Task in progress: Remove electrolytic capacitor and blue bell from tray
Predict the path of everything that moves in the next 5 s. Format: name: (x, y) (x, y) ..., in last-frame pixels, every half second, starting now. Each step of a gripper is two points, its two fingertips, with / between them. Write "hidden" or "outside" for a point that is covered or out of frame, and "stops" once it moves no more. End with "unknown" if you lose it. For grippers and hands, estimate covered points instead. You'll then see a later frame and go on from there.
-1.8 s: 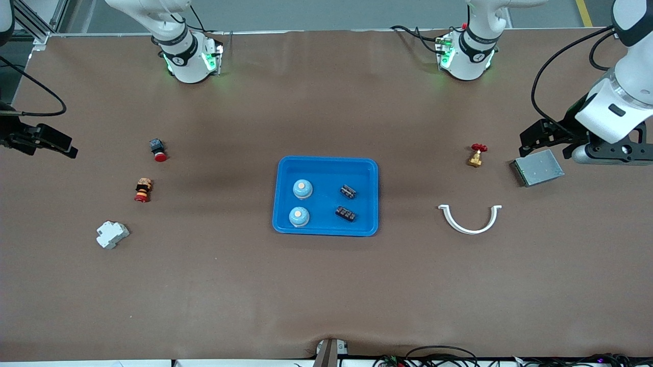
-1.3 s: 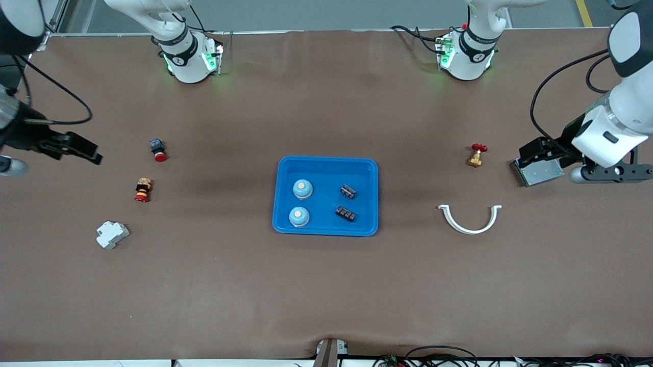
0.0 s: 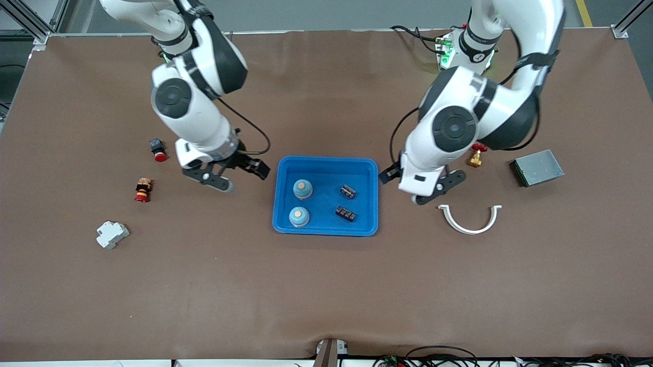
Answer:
blue bell: (302, 189) (302, 189) (302, 189) (302, 189) (302, 189) (302, 189) (296, 193) (261, 202) (197, 211) (158, 214) (152, 218)
robot's left gripper: (388, 176)/(416, 160) (367, 195)/(389, 175) (357, 205)/(374, 182) (355, 213)/(369, 190) (342, 209)/(357, 187) (338, 207)/(351, 185) (339, 199)/(353, 178) (342, 197)/(356, 177) (346, 191)/(350, 183) (345, 194)/(350, 186) (366, 189)/(373, 181)
robot's right gripper: (236, 166)/(263, 176) (267, 174)/(292, 184) (282, 179)/(305, 190) (288, 180)/(311, 190) (290, 183)/(309, 191) (294, 185)/(309, 191) (295, 187)/(310, 195) (249, 198)/(267, 203) (186, 210)/(205, 211) (147, 216)/(164, 214) (142, 220)/(159, 217)

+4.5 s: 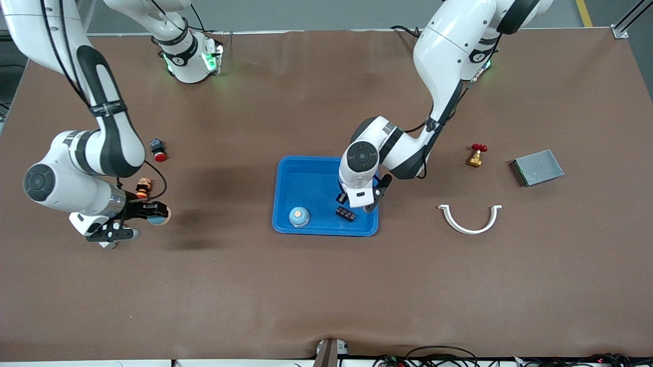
short black electrolytic capacitor: hidden hidden hidden hidden (478, 194) (471, 198) (469, 199) (467, 200) stops
robot's left gripper: (345, 194)/(350, 186) (364, 189)/(372, 182) (426, 182)/(436, 177) (468, 184)/(478, 181) (470, 196)/(480, 193) (468, 200)/(477, 198) (465, 203)/(475, 201) (466, 202)/(476, 200) (465, 202)/(475, 200) (463, 203)/(478, 199) (462, 206)/(488, 200)
robot's right gripper: (147, 216)/(165, 214) (141, 220)/(158, 217) (147, 220)/(164, 218) (150, 221)/(166, 219) (150, 224)/(174, 221) (184, 216)/(212, 218) (235, 210)/(263, 216) (271, 211)/(296, 220) (283, 210)/(308, 220) (288, 211)/(312, 220) (291, 214)/(308, 221)

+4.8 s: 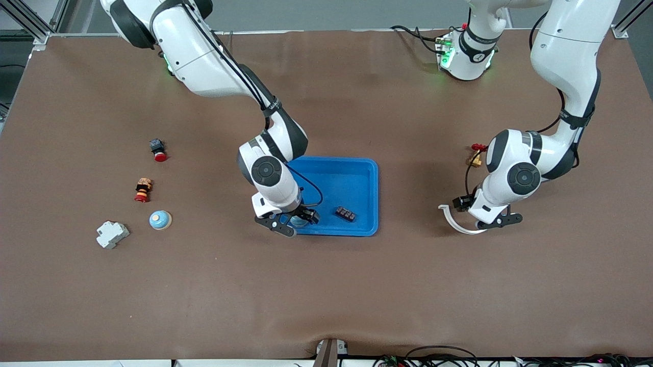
blue bell: (299, 216) (299, 216) (287, 219) (261, 225) (218, 235) (174, 245) (150, 252) (155, 252) (168, 245) (183, 235) (195, 227)
robot's left gripper: (459, 204)/(484, 199) (462, 203)/(490, 196) (446, 206)/(474, 194) (414, 211)/(438, 193) (385, 216)/(405, 194) (364, 221)/(379, 197) (344, 218)/(357, 195) (339, 217)/(352, 195) (339, 220)/(352, 199) (340, 222)/(353, 200) (344, 217)/(348, 209)
robot's right gripper: (288, 211)/(312, 221) (292, 214)/(307, 221) (290, 209)/(306, 216) (240, 226)/(258, 231) (185, 242)/(204, 242) (143, 251)/(161, 248) (140, 255)/(158, 251) (138, 257)/(155, 253) (158, 248)/(175, 245) (177, 234)/(194, 233) (183, 229)/(200, 228)

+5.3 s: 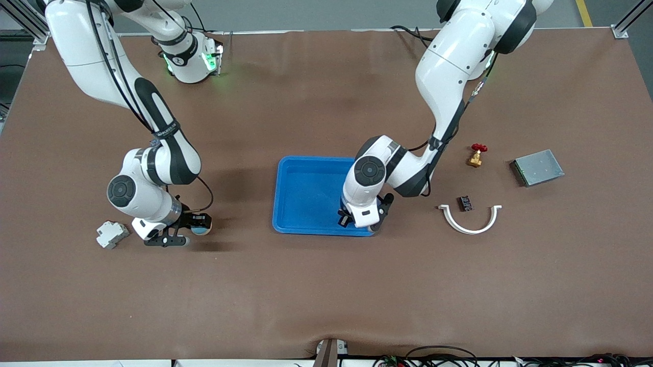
long black electrolytic capacitor: (348, 215) (354, 217) hidden hidden hidden hidden (479, 243) (477, 246) stops
robot's left gripper: (345, 219)/(349, 211) (352, 221)/(357, 213) (383, 223)/(389, 215) (423, 234)/(432, 227) (448, 239)/(456, 232) (466, 246)/(475, 240) (475, 248)/(483, 242) (472, 251)/(478, 244) (469, 253)/(475, 245) (468, 254)/(475, 245) (465, 260)/(481, 239)
robot's right gripper: (191, 226)/(207, 226) (191, 226)/(208, 225) (191, 224)/(208, 224) (188, 223)/(209, 222) (174, 227)/(201, 225) (123, 233)/(155, 232) (87, 230)/(121, 229) (55, 208)/(92, 208) (3, 148)/(47, 149) (17, 140)/(61, 139) (14, 137)/(58, 137)

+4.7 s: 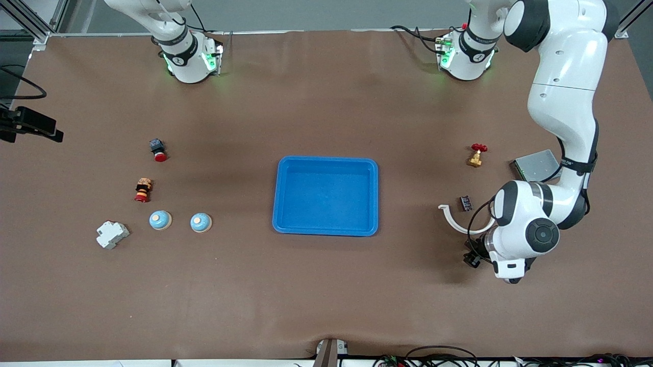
robot's left gripper: (467, 256)/(478, 242) (465, 260)/(481, 239) (470, 262)/(488, 242) (508, 249)/(535, 238) (550, 208)/(584, 201) (549, 164)/(589, 160) (519, 138)/(561, 138) (523, 139)/(565, 138) (523, 138)/(565, 138) (530, 141)/(571, 139) (531, 143)/(573, 140)

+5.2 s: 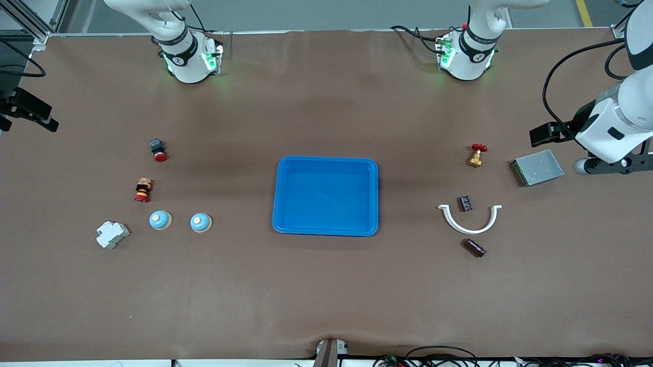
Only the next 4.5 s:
robot's left gripper: (533, 143)/(575, 140) (535, 145)/(577, 142) (534, 145)/(576, 142) (532, 145)/(573, 143) (540, 154)/(582, 154) (539, 152)/(581, 152) (535, 140)/(577, 142) stops
robot's right gripper: (12, 128)/(55, 128) (15, 124)/(58, 125) (16, 124)/(59, 124) (16, 123)/(60, 124) (19, 124)/(62, 124) (24, 124)/(66, 123) stops

